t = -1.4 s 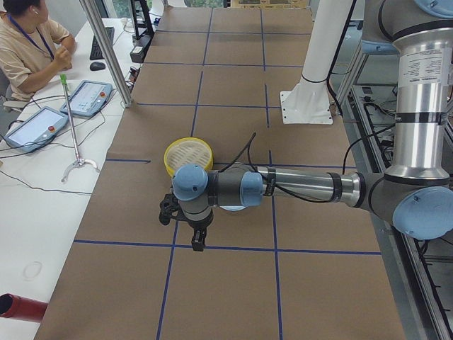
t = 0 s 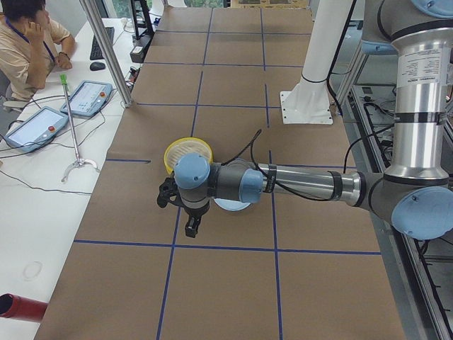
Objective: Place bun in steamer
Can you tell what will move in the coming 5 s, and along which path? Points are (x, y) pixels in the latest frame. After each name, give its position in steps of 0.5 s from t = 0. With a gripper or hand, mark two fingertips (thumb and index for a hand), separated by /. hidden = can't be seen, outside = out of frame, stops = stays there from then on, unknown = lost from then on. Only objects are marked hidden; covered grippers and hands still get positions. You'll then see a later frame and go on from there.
pale round bun: hidden hidden hidden (231, 189) (231, 189) (231, 189) (231, 189) (231, 189) (231, 189) (230, 183) (228, 173)
black robot gripper: (190, 237)/(194, 229) (202, 219)/(206, 211) (214, 201)/(218, 193) (222, 192)/(225, 184) (223, 196)/(226, 187) (224, 199)/(227, 190) (224, 196)/(227, 190) (225, 195)/(228, 190) (226, 194)/(228, 190) (225, 188)/(228, 184) (223, 178)/(226, 174)
hand in image (person's right) on the left: (28, 26)/(33, 23) (30, 27)/(36, 24) (32, 27)/(39, 25) (34, 28)/(42, 27) (36, 29)/(43, 27) stops

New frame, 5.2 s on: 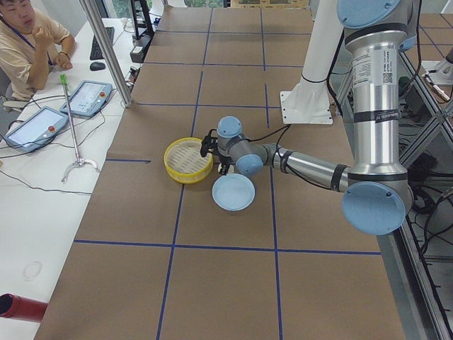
pale round bun: (227, 169) (215, 164) (203, 158) (192, 153) (192, 155) stops
black robot gripper: (222, 174)/(225, 170) (211, 169)/(214, 164) (200, 163)/(202, 158) (190, 158)/(192, 153) (189, 160)/(191, 155) (189, 161)/(191, 156) (189, 162)/(191, 155) (190, 163)/(192, 155) (184, 163)/(186, 155) (176, 164)/(179, 155) (178, 197)/(181, 188)

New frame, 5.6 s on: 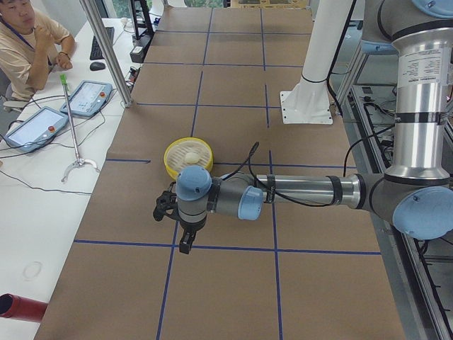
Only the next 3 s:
black robot gripper: (183, 253)/(188, 244) (191, 255)/(194, 245) (197, 256)/(199, 247) (198, 256)/(200, 247) (199, 257)/(201, 248) (198, 255)/(200, 246) (197, 253)/(200, 244)
hand in image (person's right) on the left: (38, 28)/(44, 27) (38, 28)/(44, 27) (36, 28)/(42, 26) (29, 26)/(36, 21) (22, 23)/(29, 17) (25, 28)/(31, 26) (28, 33)/(33, 34)

